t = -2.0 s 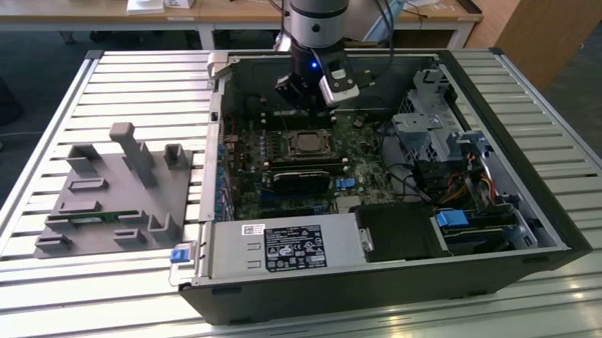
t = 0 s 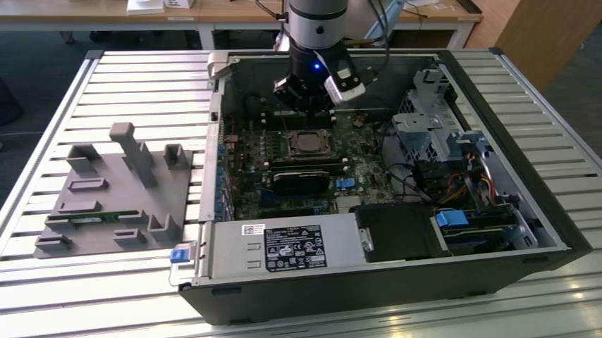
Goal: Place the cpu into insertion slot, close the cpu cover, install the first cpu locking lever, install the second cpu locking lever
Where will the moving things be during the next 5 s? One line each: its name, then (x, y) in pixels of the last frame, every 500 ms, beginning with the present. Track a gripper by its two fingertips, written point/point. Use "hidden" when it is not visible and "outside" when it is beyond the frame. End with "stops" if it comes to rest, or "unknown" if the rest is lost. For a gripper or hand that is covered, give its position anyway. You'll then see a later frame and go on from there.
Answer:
gripper: (309, 130)/(309, 130) (305, 130)/(305, 130) (303, 131)/(302, 131) (299, 131)/(299, 131) (295, 131)/(294, 131) (289, 132)/(288, 132) (283, 132)/(283, 132) (279, 131)/(279, 131) (277, 129)/(277, 129) (275, 126)/(275, 126) (274, 122)/(274, 122)

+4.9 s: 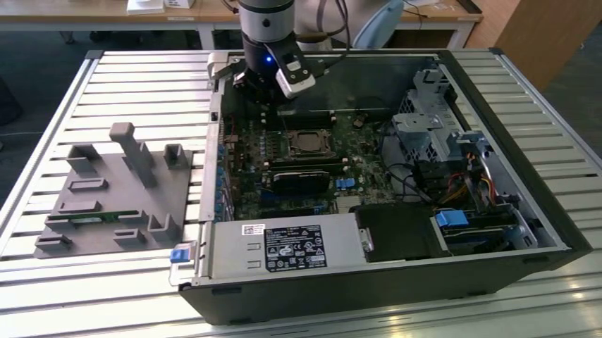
metal cpu locking lever: (284, 121) (284, 121) (284, 121) (288, 121) (297, 122) (303, 124) stops
gripper: (274, 123)/(274, 123) (274, 121)/(274, 121) (277, 119)/(277, 119) (284, 119)/(284, 119) (288, 119)/(288, 119) (289, 119)/(289, 119) stops

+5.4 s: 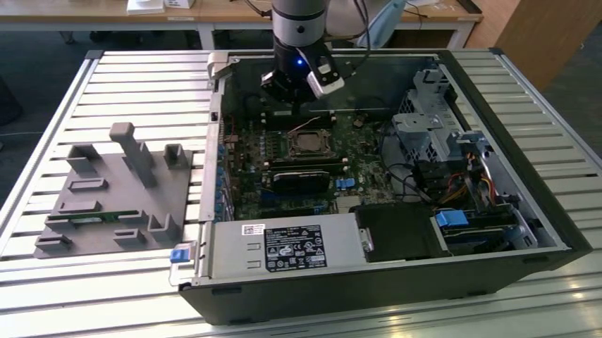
gripper: (296, 120)/(296, 120) (299, 121)/(298, 121) (301, 122)/(301, 122) (302, 123)/(302, 123) (303, 124)/(303, 124) (305, 125)/(304, 125) (306, 125)/(306, 125) (309, 126)/(309, 126) stops

